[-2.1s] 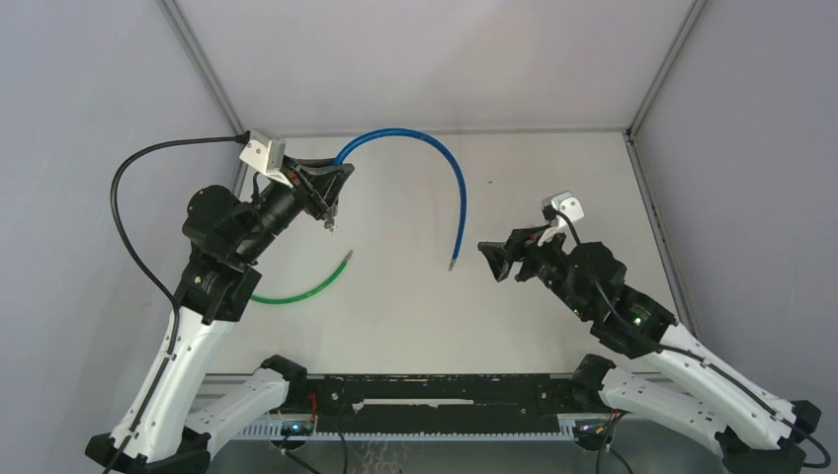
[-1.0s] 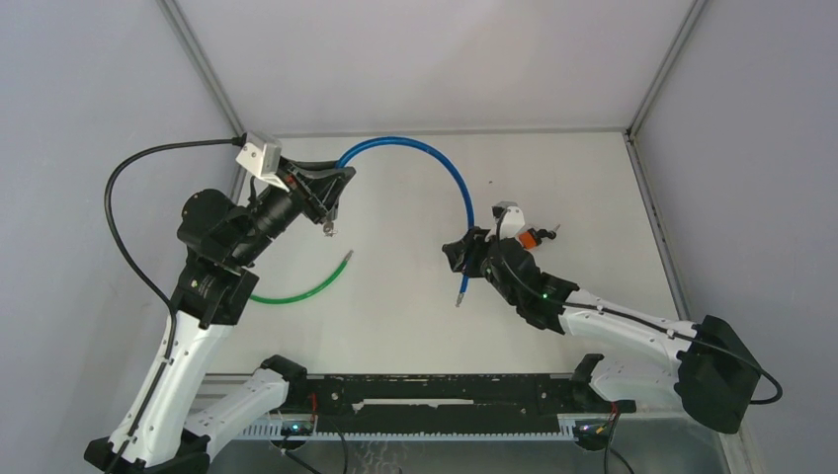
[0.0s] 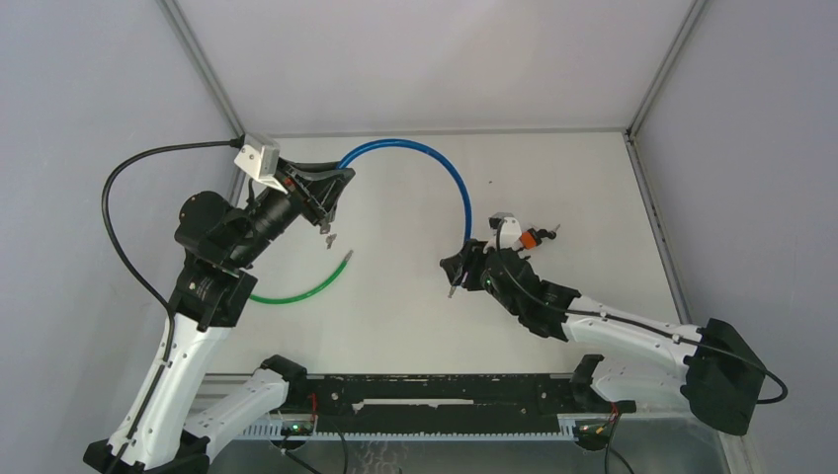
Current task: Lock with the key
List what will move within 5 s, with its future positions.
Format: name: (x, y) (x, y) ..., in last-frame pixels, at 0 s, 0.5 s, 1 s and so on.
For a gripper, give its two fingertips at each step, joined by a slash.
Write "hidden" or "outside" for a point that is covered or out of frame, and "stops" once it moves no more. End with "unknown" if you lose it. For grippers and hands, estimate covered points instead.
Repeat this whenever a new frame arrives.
blue cable lock with keys: (402, 196) (407, 198) (427, 191) (444, 195) (452, 180) (445, 164) (427, 155) (419, 155) (419, 156) (422, 159) (425, 162)
robot's left gripper: (346, 164)/(351, 167) (347, 164)/(351, 167) (348, 176)/(352, 179) (371, 199)/(374, 203) (379, 200)/(381, 204) (377, 192)/(379, 196) (372, 182)/(376, 182) (373, 182)/(377, 183) (377, 184)/(382, 185) stops
robot's right gripper: (444, 262)/(461, 262) (449, 265)/(459, 265) (464, 248)/(465, 248) (465, 243)/(465, 242) (474, 199)/(474, 199) (449, 184)/(449, 185) (431, 188)/(432, 189) (420, 192)/(421, 193) stops

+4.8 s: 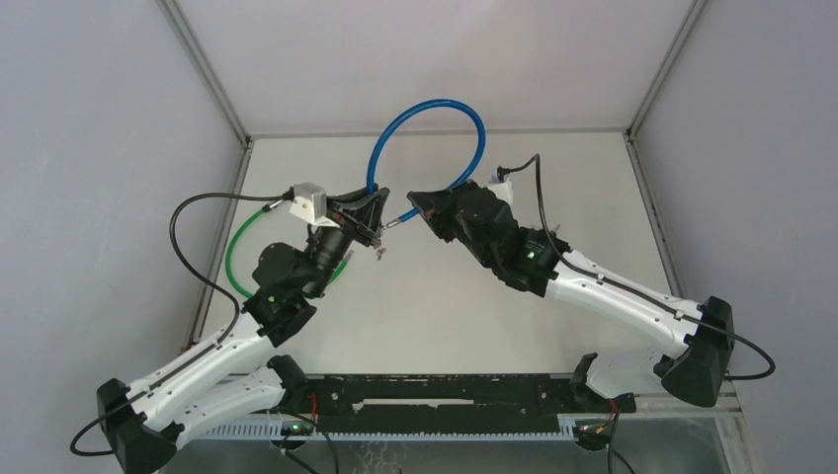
blue cable lock with keys: (424, 161) (425, 162) (429, 175) (440, 210) (443, 211) (446, 210) (444, 210) (440, 210) stops
robot's left gripper: (381, 185)/(386, 187) (383, 187)/(388, 189) (375, 190)/(381, 190) (397, 235)/(401, 234) (392, 228)/(397, 226) (405, 227)/(410, 226) (405, 224)/(410, 224) (401, 224)/(407, 223) (401, 227)/(406, 227) stops
robot's right gripper: (415, 197)/(416, 198) (418, 197)/(419, 198) (458, 207)/(459, 208) (472, 251)/(473, 253) (458, 242)/(459, 243) (454, 246)/(454, 248) (449, 246)/(450, 248) (443, 247)/(443, 249) (438, 249)/(439, 250) stops

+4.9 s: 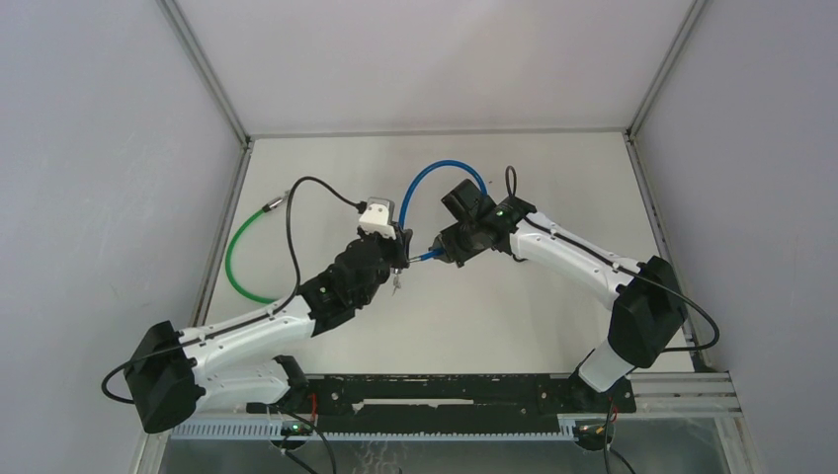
blue cable lock with keys: (439, 213) (440, 224) (442, 235) (444, 246) (444, 256) (448, 263) (460, 266) (465, 263) (452, 264) (439, 264) (439, 262)
robot's left gripper: (405, 229)/(410, 230) (407, 231)/(412, 232) (394, 236)/(399, 236) (396, 259)/(400, 258) (394, 259)/(399, 260) (397, 266)/(402, 267) (394, 274)/(399, 275) (400, 271)/(404, 271) (408, 269)/(413, 268) (408, 266)/(413, 266) (410, 262)/(415, 262)
robot's right gripper: (437, 252)/(438, 253) (437, 251)/(438, 253) (462, 259)/(463, 260) (477, 290)/(479, 291) (472, 289)/(486, 290) (480, 294)/(497, 294) (503, 269)/(528, 272) (526, 281)/(542, 285) (496, 299)/(496, 299) (455, 304)/(455, 304) (458, 301)/(458, 301)

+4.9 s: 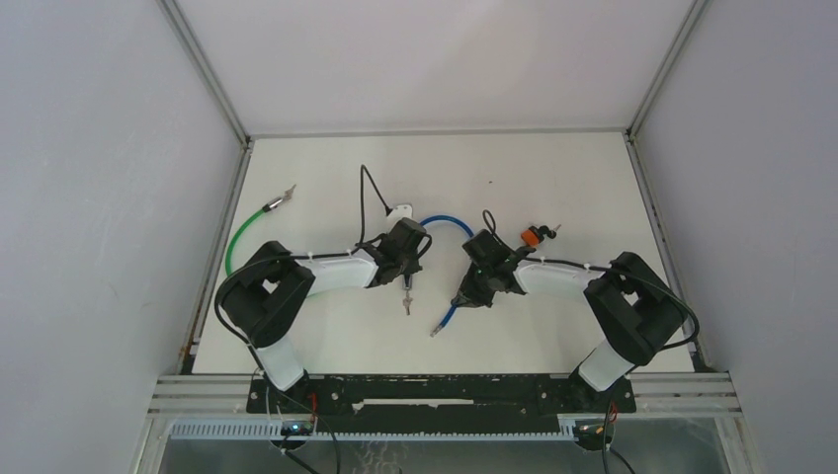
robot's left gripper: (410, 262)/(414, 262) (408, 269)/(412, 268) (408, 274)/(412, 274) (410, 279)/(415, 279) (411, 280)/(415, 279) (409, 279)/(414, 279) (413, 277)/(417, 277) (413, 278)/(418, 278) (409, 278)/(413, 278) stops
robot's right gripper: (457, 303)/(457, 303) (453, 274)/(453, 274) (459, 282)/(459, 282) (457, 282)/(457, 282) (454, 280)/(454, 280) (453, 283)/(453, 283) stops

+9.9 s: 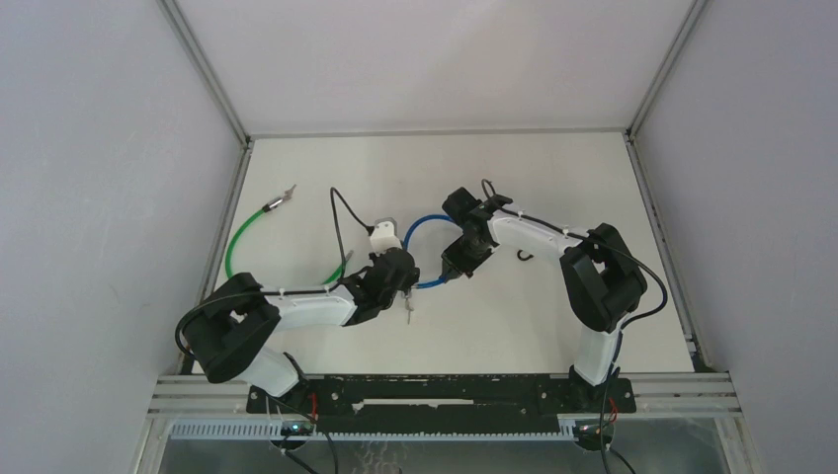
blue cable lock with keys: (431, 254) (428, 250) (430, 252) (432, 252) (436, 248) (432, 233) (428, 199) (434, 185) (425, 173) (396, 157) (392, 157)
robot's left gripper: (408, 262)/(412, 261) (403, 259)/(408, 258) (402, 258)/(406, 258) (402, 259)/(407, 258) (406, 254)/(410, 253) (403, 247)/(407, 245) (398, 213)/(401, 210) (409, 202)/(411, 201) (407, 196)/(408, 195) (386, 183)/(385, 182) (387, 182)/(386, 181)
robot's right gripper: (445, 281)/(445, 281) (441, 276)/(441, 276) (433, 275)/(439, 280) (439, 257)/(454, 271) (474, 265)/(486, 272) (462, 269)/(474, 272) (456, 267)/(463, 269) (447, 254)/(451, 256) (442, 237)/(447, 245) (455, 223)/(463, 222) (426, 231)/(421, 225)

